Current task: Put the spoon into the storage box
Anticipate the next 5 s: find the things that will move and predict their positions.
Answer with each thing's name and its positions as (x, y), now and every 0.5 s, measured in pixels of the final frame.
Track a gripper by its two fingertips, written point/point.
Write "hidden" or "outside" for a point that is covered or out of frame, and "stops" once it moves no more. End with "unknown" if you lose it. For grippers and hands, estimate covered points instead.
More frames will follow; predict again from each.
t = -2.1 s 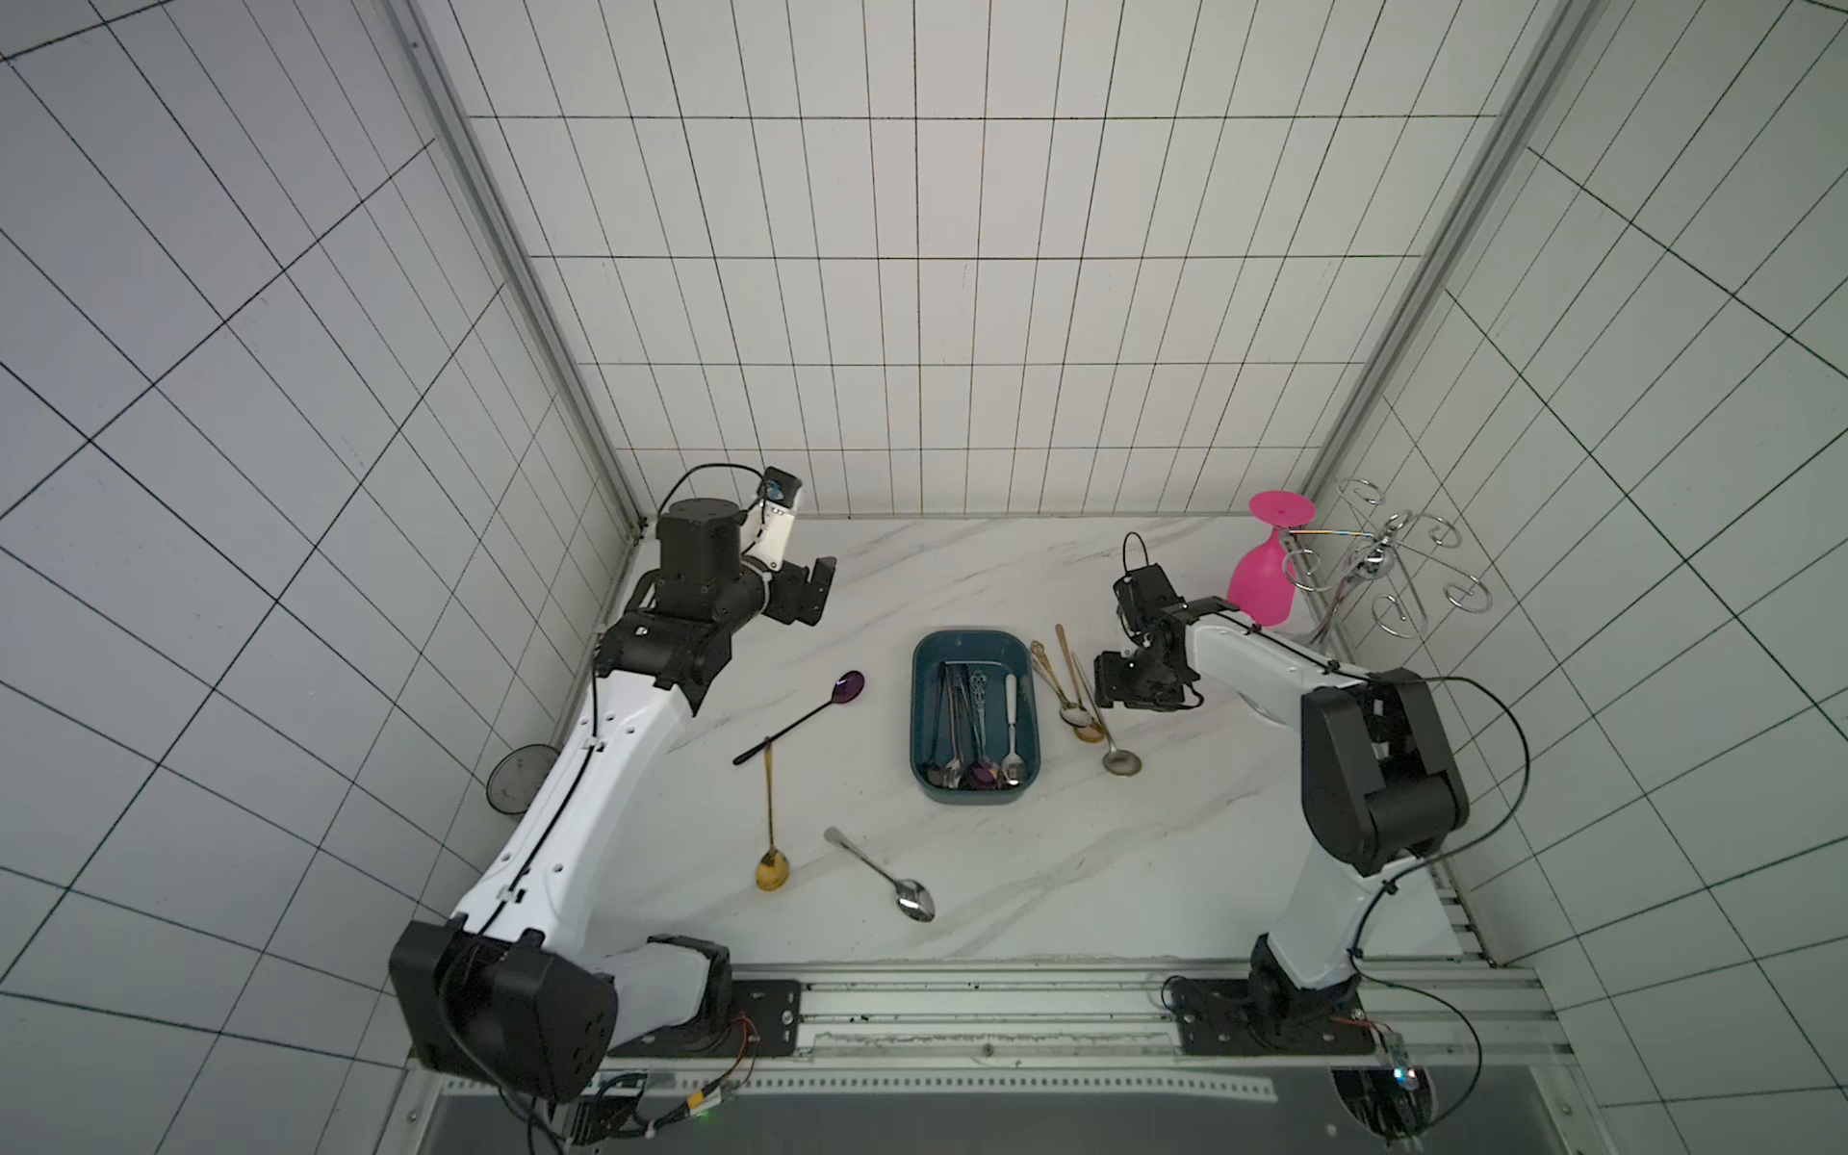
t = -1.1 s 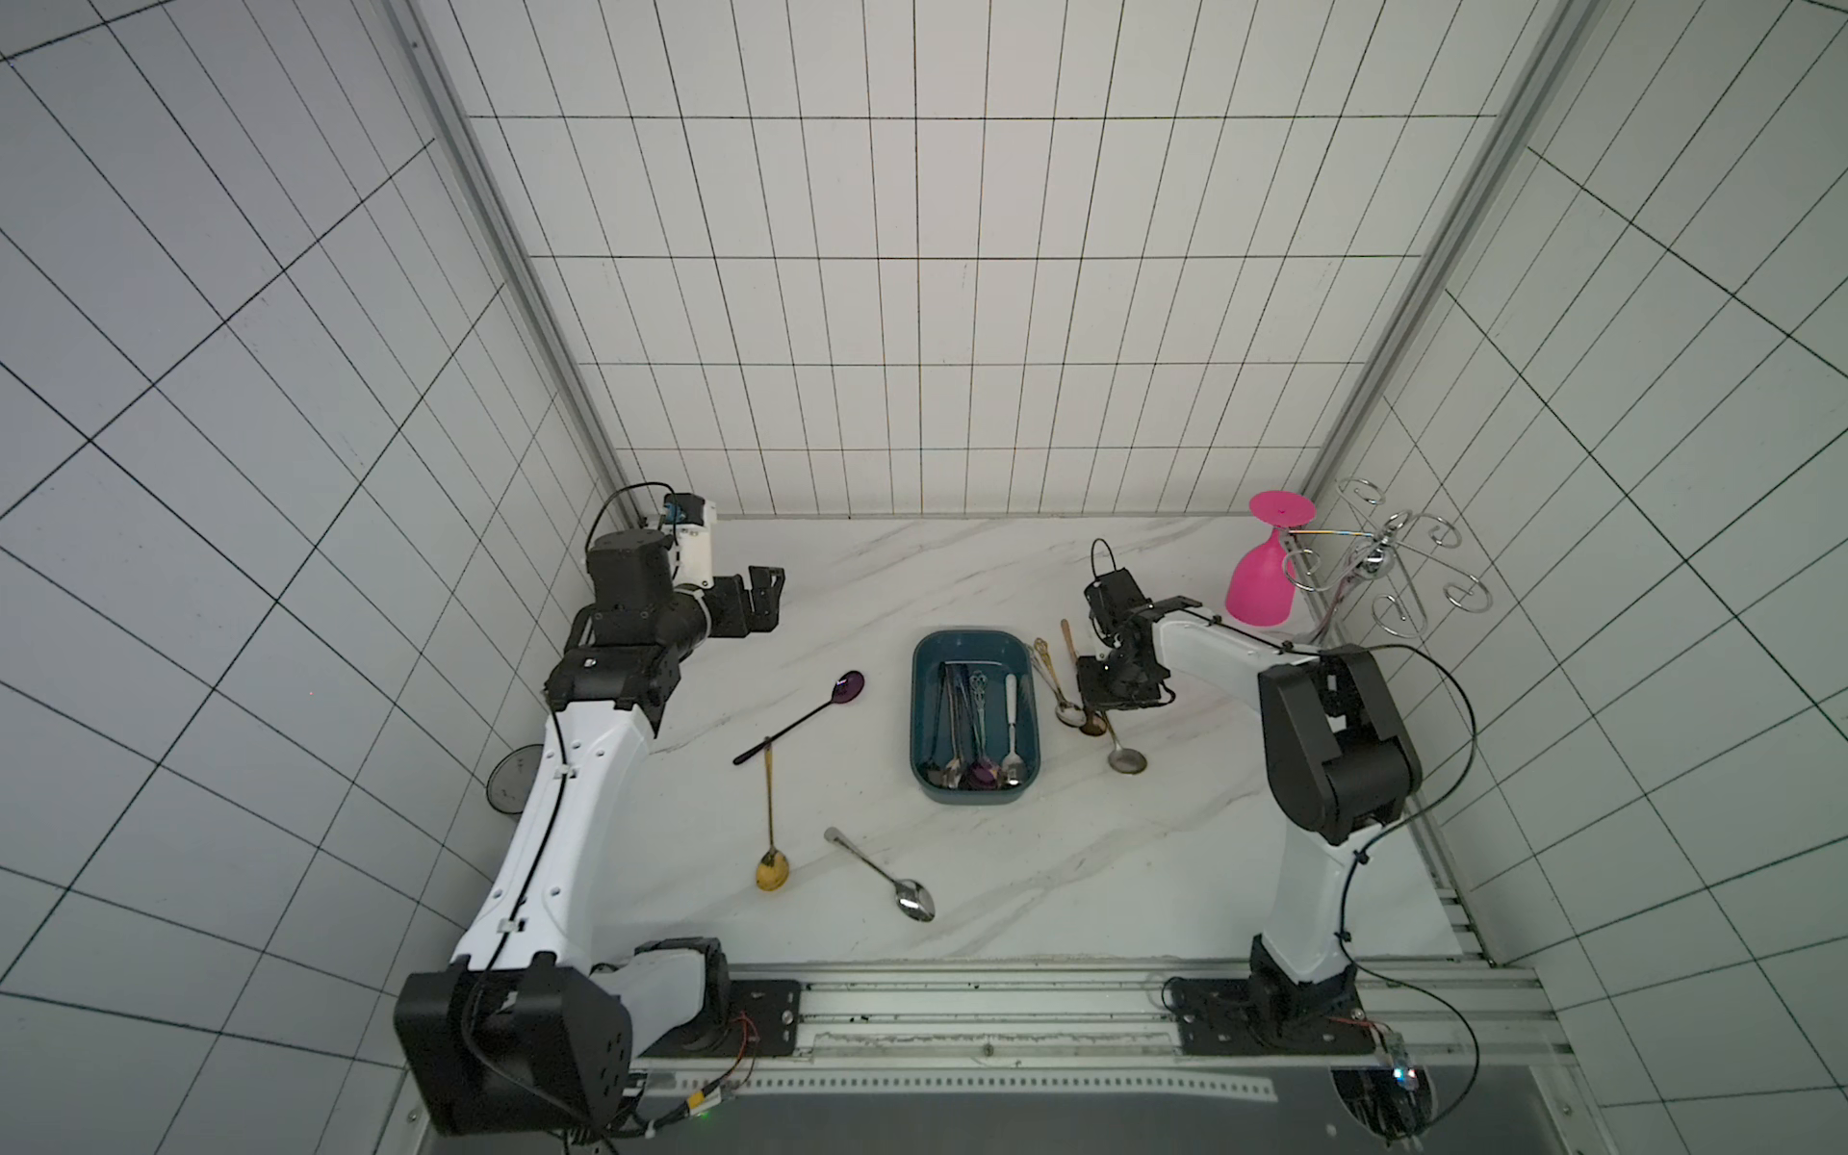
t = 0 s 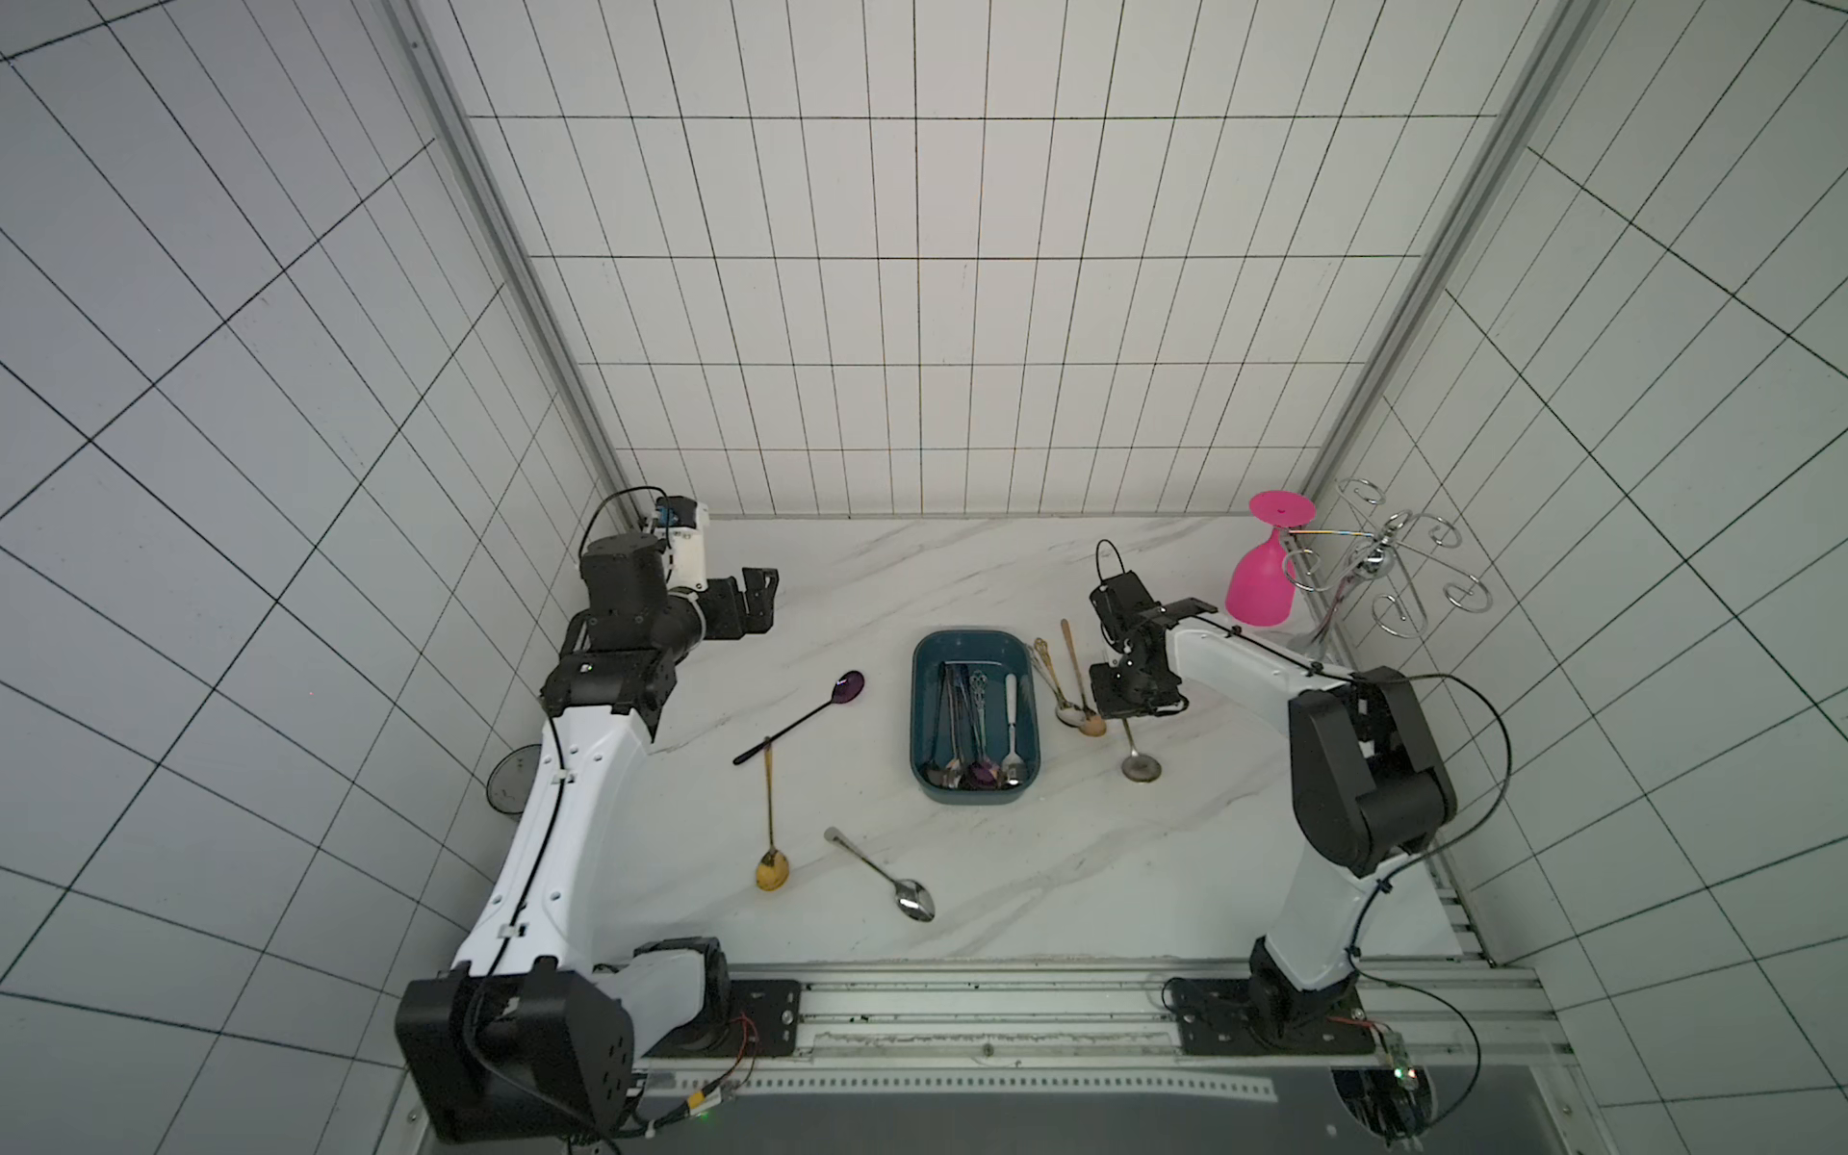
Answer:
round silver soup spoon: (1129, 728) (1083, 699) (1022, 703) (984, 714) (979, 722) stops
robot's left gripper: (700, 577)/(773, 575) (698, 579)/(772, 576) (698, 581)/(772, 578) (700, 581)/(773, 578) (712, 591)/(784, 603) (720, 598)/(790, 611) (721, 598)/(791, 611) (720, 602)/(790, 619) (728, 614)/(794, 648) (746, 670)/(790, 716) (784, 705)/(813, 740)
robot's right gripper: (1117, 709)/(1122, 708) (1068, 672)/(1073, 671) (990, 673)/(995, 673) (980, 676)/(1000, 679) (993, 640)/(1022, 642) (965, 661)/(993, 662) (968, 651)/(973, 651) (975, 655)/(979, 655) (972, 661)/(992, 661) (996, 633)/(1029, 632) (1069, 631)/(1127, 631)

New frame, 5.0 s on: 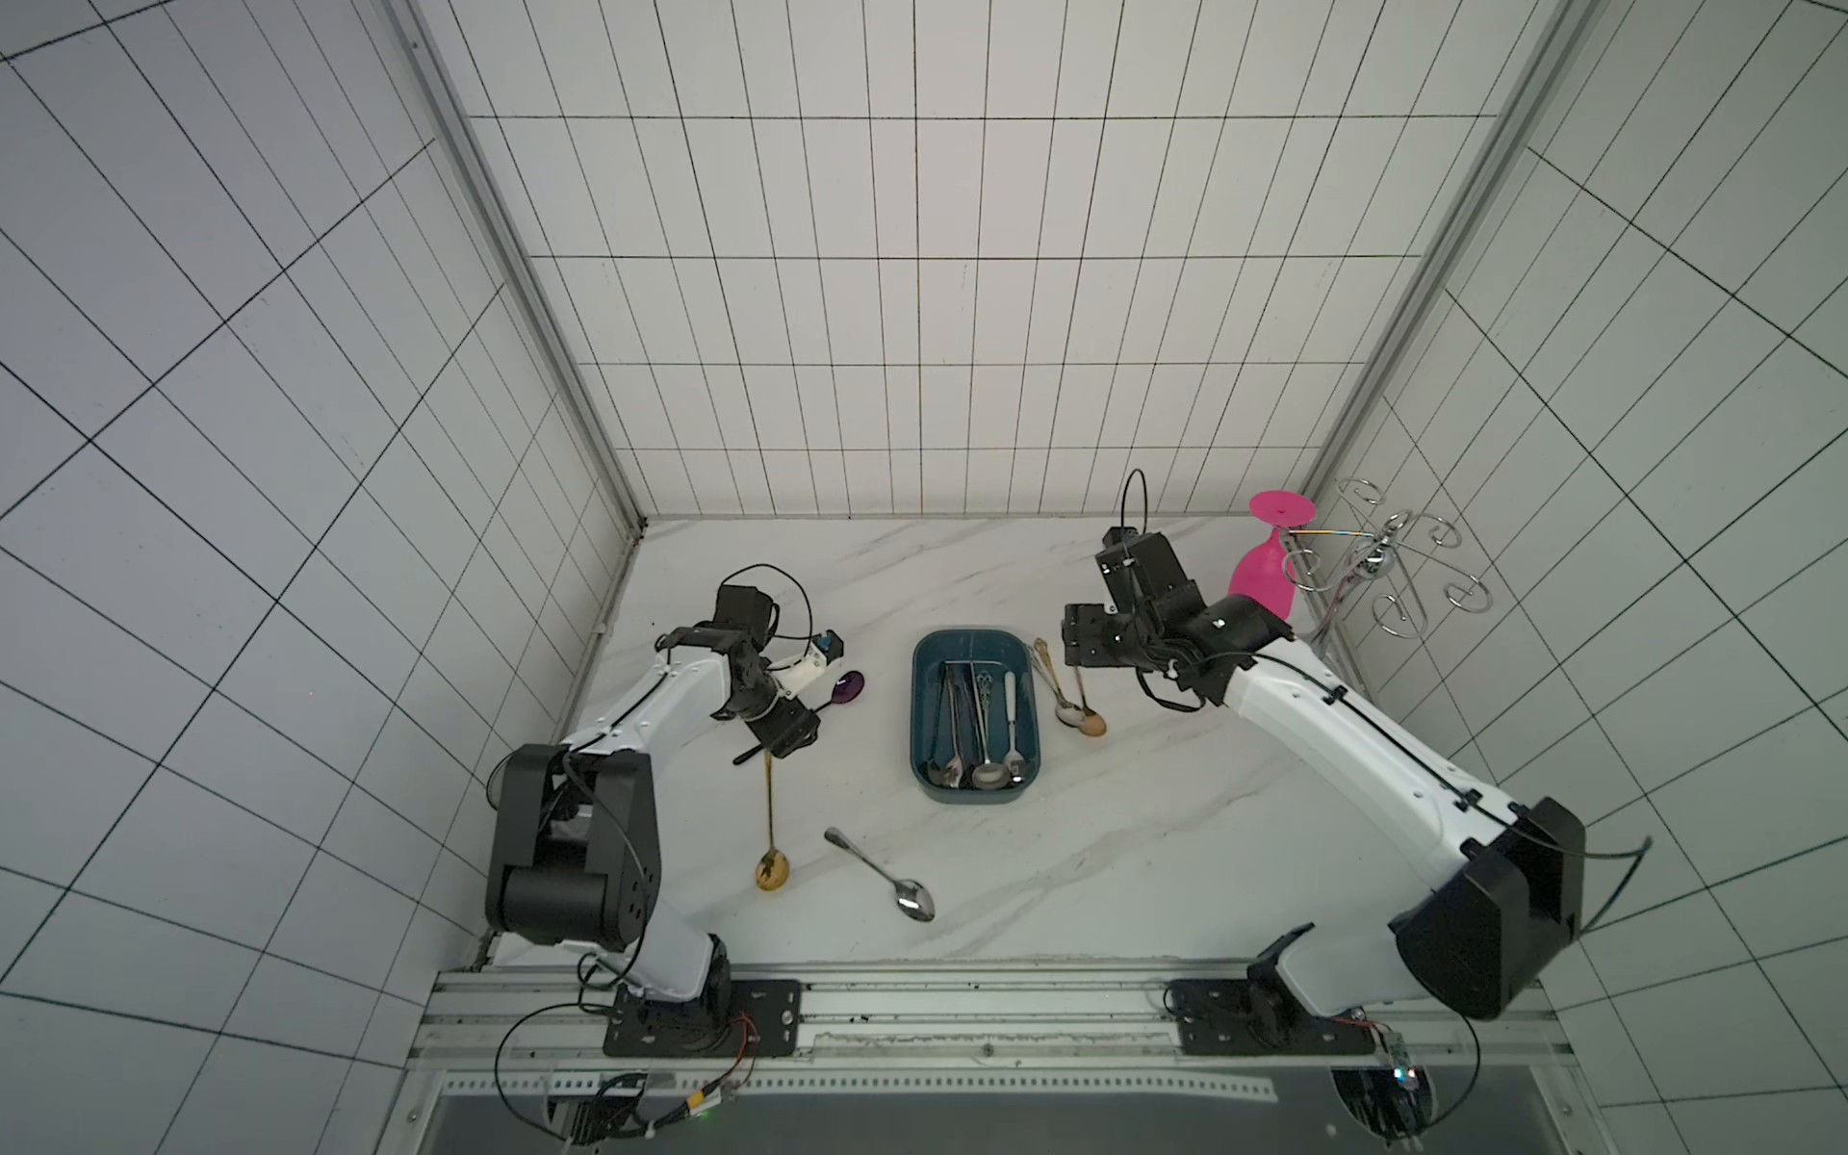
purple spoon: (808, 713) (808, 713) (808, 713) (804, 718) (805, 724) (810, 697) hidden hidden hidden hidden (985, 719)
robot's left gripper: (781, 705)/(811, 740) (793, 700)/(814, 726) (801, 701)/(815, 721) (802, 715)/(809, 725) (800, 734)/(801, 735) (806, 712)/(807, 714) (817, 656)/(817, 658) (908, 665)/(907, 666) (947, 699)/(946, 700) (987, 658)/(948, 699) (983, 612)/(942, 667)
robot's right gripper: (1064, 631)/(1120, 631) (1131, 635)/(1204, 638) (1151, 646)/(1227, 648) (1158, 644)/(1236, 646) (1166, 642)/(1245, 645) (1169, 645)/(1248, 648) (1176, 645)/(1256, 648) (1187, 655)/(1268, 659) (1194, 670)/(1276, 675) (1194, 675)/(1275, 680) (1159, 688)/(1224, 689)

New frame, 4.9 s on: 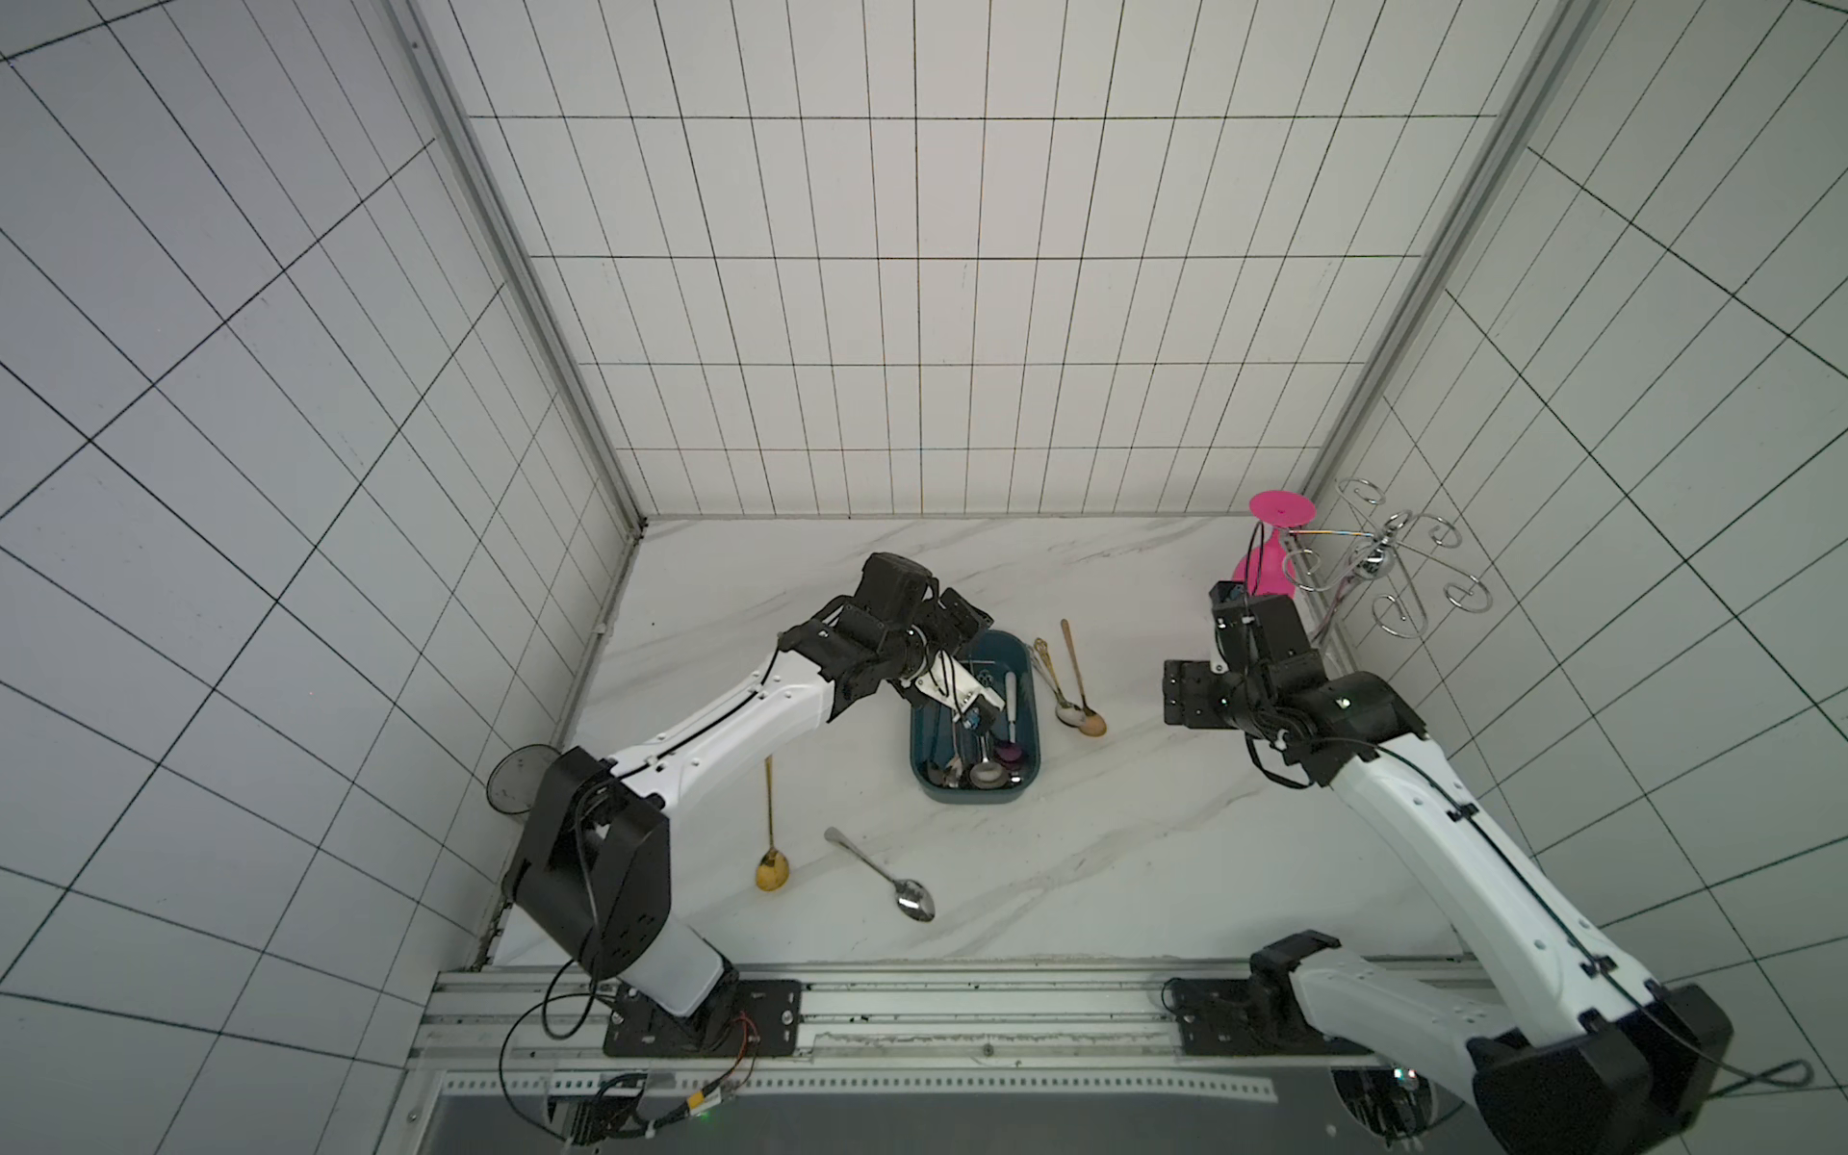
copper spoon: (1080, 687) (1080, 687) (1080, 687) (1080, 687) (1085, 685) (1097, 679) (1110, 672) (1067, 672) (992, 698) (969, 732) (967, 736)
robot's left gripper: (986, 621)/(945, 672) (928, 571)/(918, 643) (807, 560)/(864, 618) (724, 592)/(800, 608) (725, 594)/(800, 603) (714, 596)/(790, 603) (681, 591)/(760, 593) (681, 597)/(758, 599) (674, 600)/(753, 599) (681, 634)/(758, 632) (689, 640)/(764, 638)
robot's right gripper: (1166, 684)/(1236, 686) (1125, 687)/(1179, 688) (1085, 671)/(1128, 673) (1072, 675)/(1102, 676) (1074, 680)/(1086, 680) (1083, 680)/(1086, 680) (1107, 671)/(1109, 671) (1072, 665)/(1073, 665) (984, 677)/(985, 677) (963, 691)/(982, 694) (996, 677)/(1024, 676)

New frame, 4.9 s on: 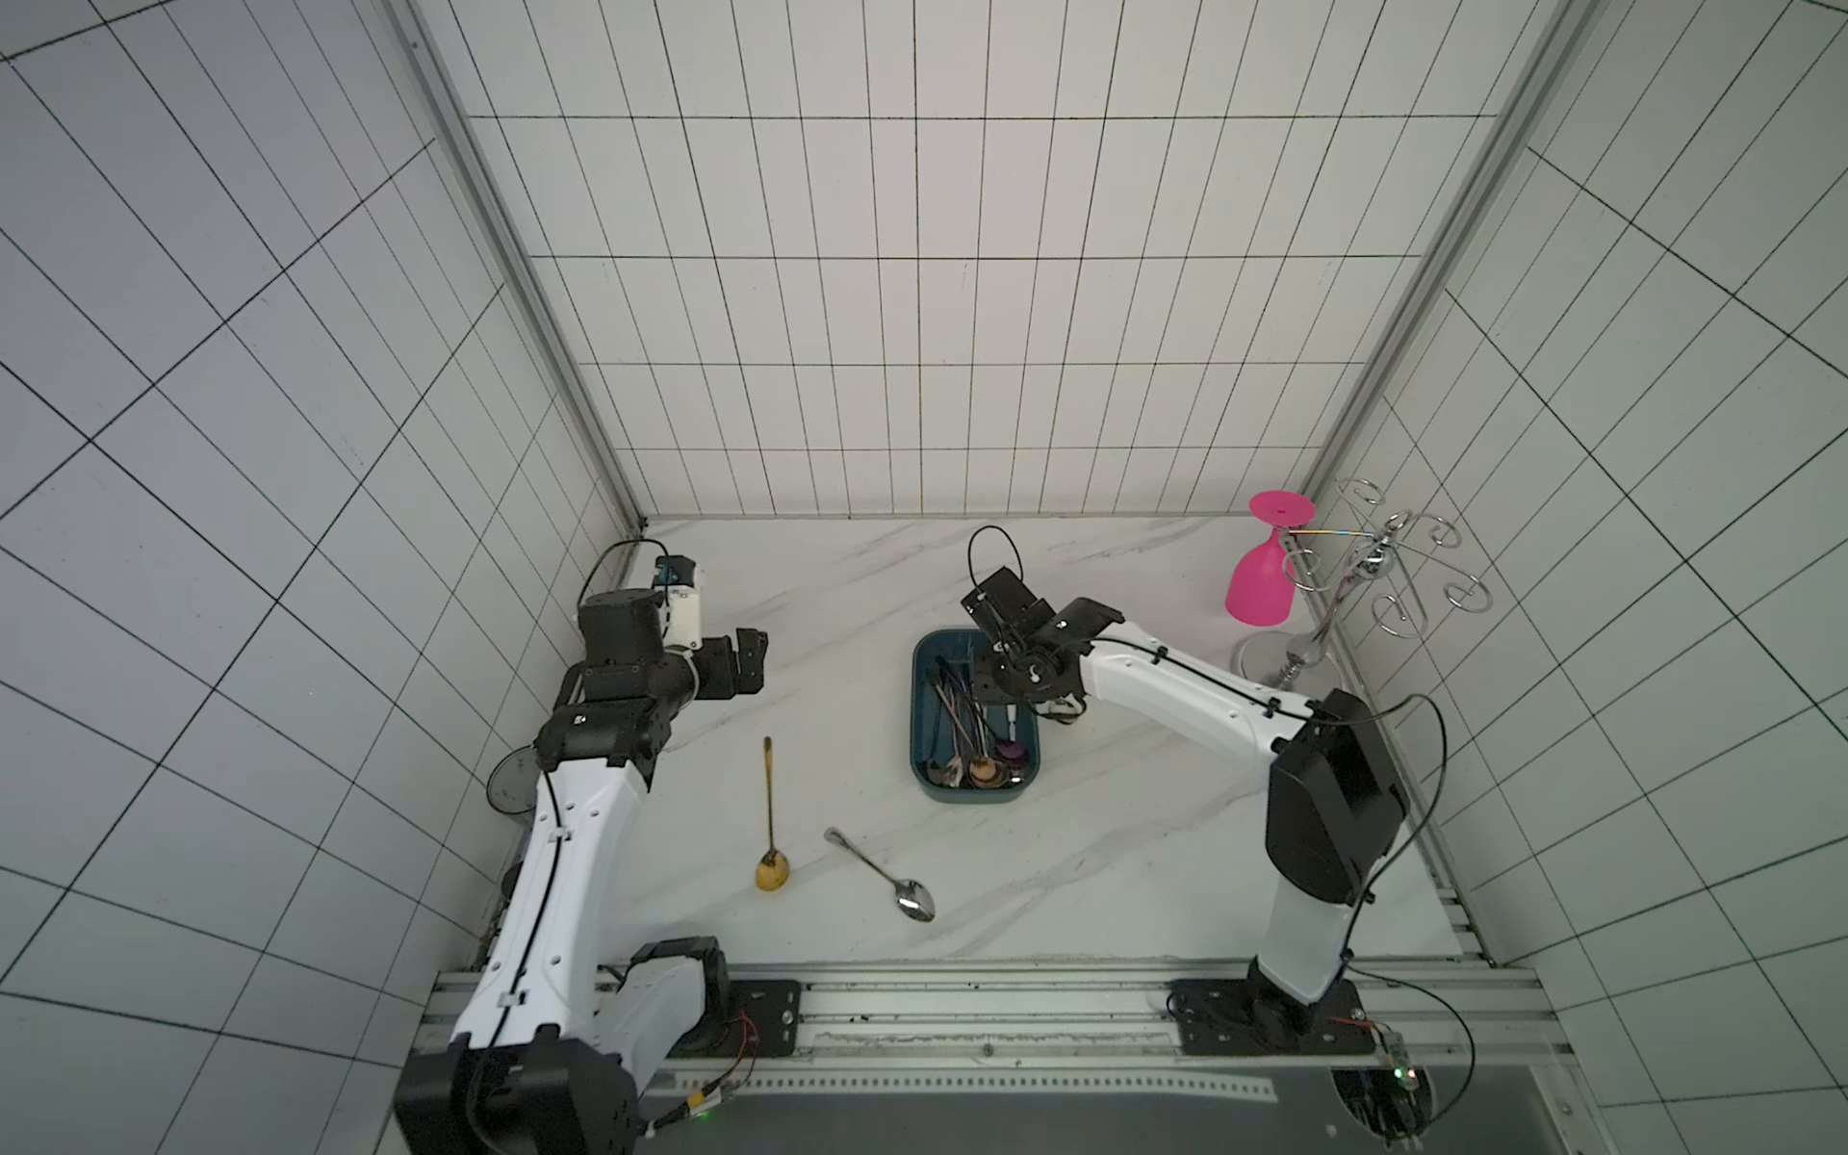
short gold spoon: (1048, 679) (1048, 679) (1048, 679) (1048, 679) (1048, 679) (1050, 679) (1060, 681) (1079, 686) (1094, 678) (1083, 673) (1024, 678)
robot's right gripper: (982, 683)/(1009, 683) (1052, 654)/(1084, 654) (1059, 657)/(1090, 657) (1049, 664)/(1069, 664) (1044, 664)/(1059, 664) (1046, 667)/(1057, 667) (1060, 675)/(1066, 674) (1077, 681)/(1079, 680) (1096, 669)/(1098, 668) (1088, 656)/(1090, 655) (1014, 655)/(1017, 655)

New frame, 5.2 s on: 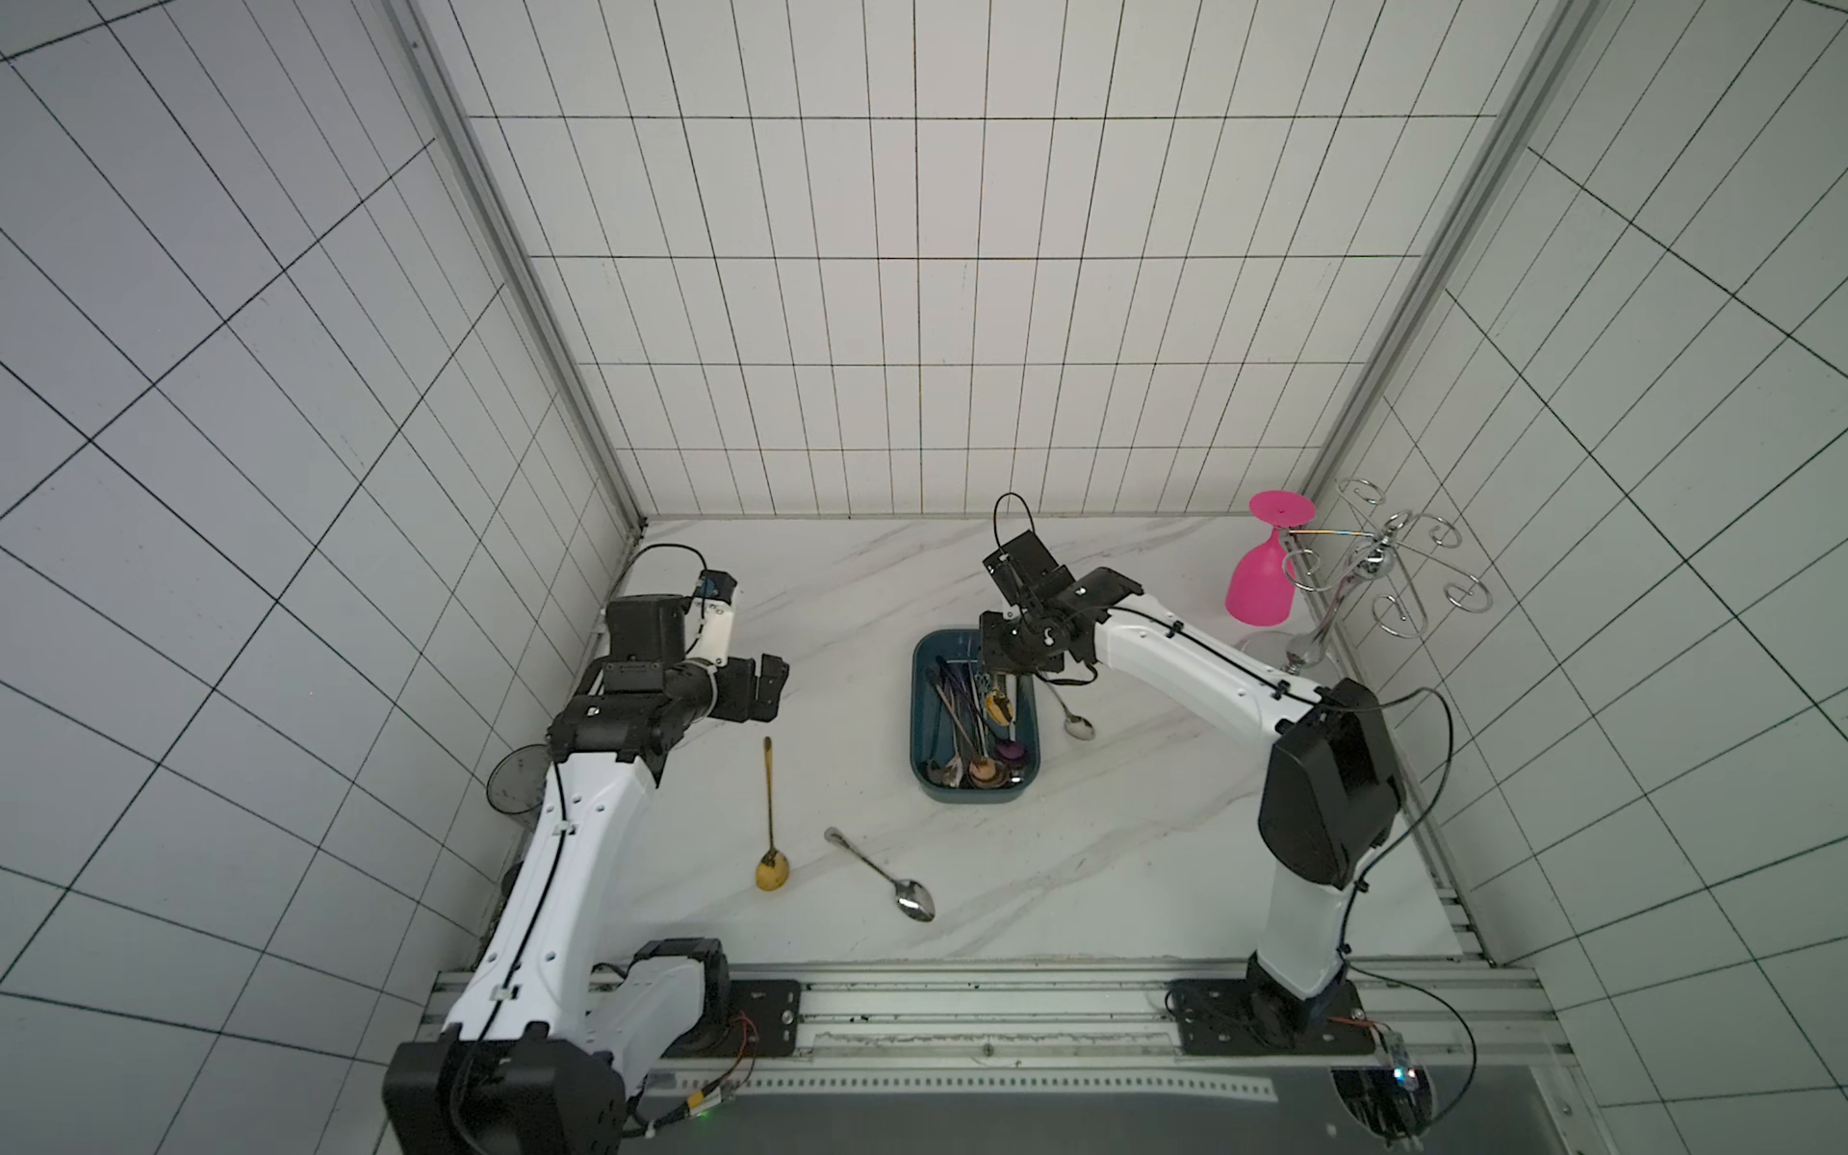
short gold spoon: (993, 681) (970, 713) stops
large oval silver spoon: (886, 878) (886, 878) (886, 878) (886, 878) (886, 878) (886, 878) (886, 874) (887, 848) (913, 774) (973, 733) (990, 728)
robot's left gripper: (710, 658)/(784, 670) (693, 719)/(767, 741) (756, 713)/(805, 770) (857, 814)/(830, 895) (886, 850)/(855, 897) (884, 862)/(864, 889) (876, 869)/(875, 871) (881, 823)/(880, 824) (906, 741)/(904, 742) (973, 718)/(971, 719) (1004, 682)/(973, 712)
robot's right gripper: (991, 657)/(993, 657) (968, 671)/(988, 673) (1001, 660)/(1045, 654) (1106, 678)/(1178, 673) (1139, 699)/(1215, 696) (1148, 702)/(1225, 702) (1151, 704)/(1227, 705) (1156, 703)/(1233, 704) (1162, 704)/(1239, 706) (1168, 712)/(1245, 716) (1158, 717)/(1233, 721)

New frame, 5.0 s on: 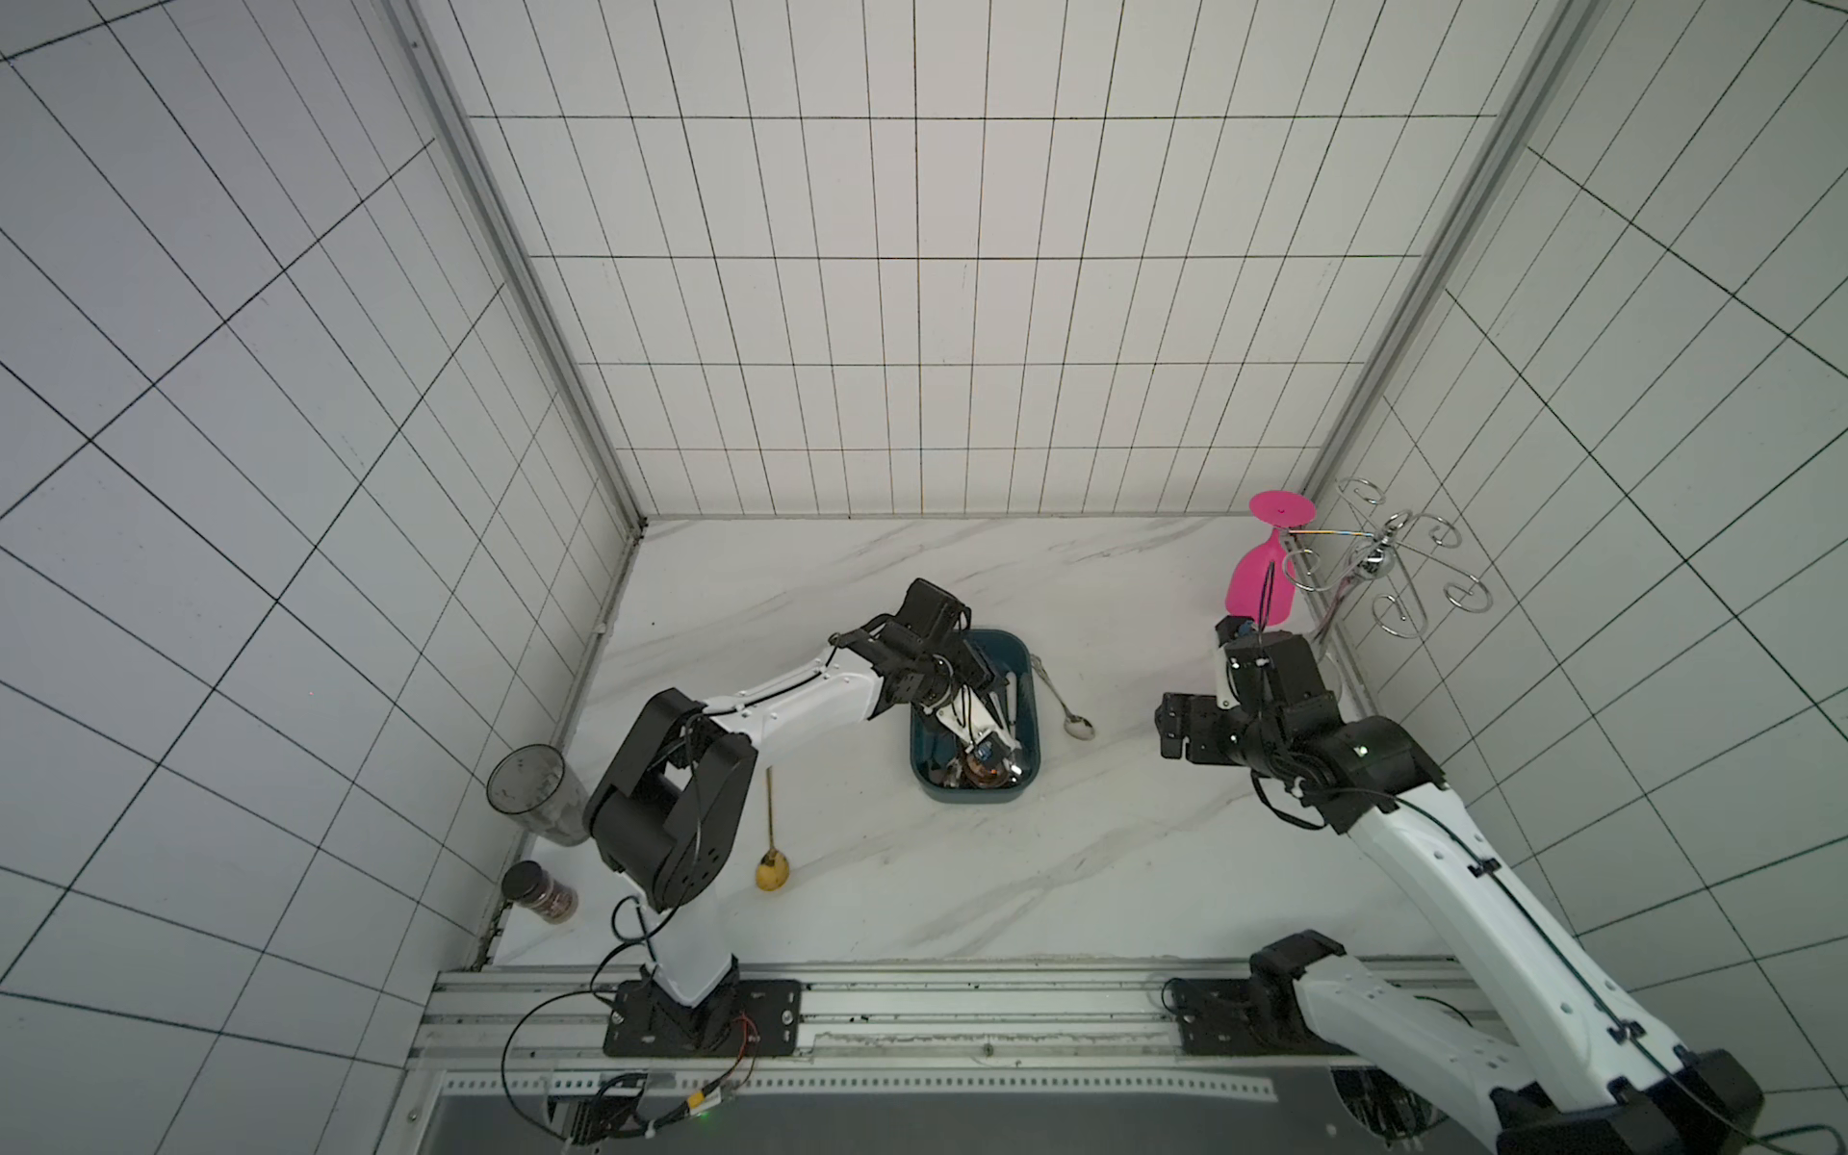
small silver spoon: (1063, 702) (1063, 702) (1063, 702) (1063, 702) (1063, 702) (1063, 702) (1064, 703) (1066, 705) (1086, 702) (1031, 707) (990, 722)
robot's left gripper: (1004, 682)/(973, 712) (1012, 636)/(974, 678) (958, 560)/(951, 631) (852, 531)/(912, 590) (726, 585)/(805, 601) (708, 595)/(786, 601) (698, 599)/(777, 603) (692, 601)/(771, 602) (692, 603)/(770, 605) (692, 618)/(770, 622) (691, 699)/(766, 718)
robot's right gripper: (1158, 717)/(1233, 721) (1133, 724)/(1199, 725) (1098, 684)/(1155, 682) (1086, 676)/(1140, 675) (1063, 692)/(1105, 691) (1043, 696)/(1073, 692) (1054, 696)/(1064, 694) (1061, 696)/(1064, 695) (1077, 688)/(1079, 687) (1024, 692)/(1026, 692) (966, 706)/(980, 707)

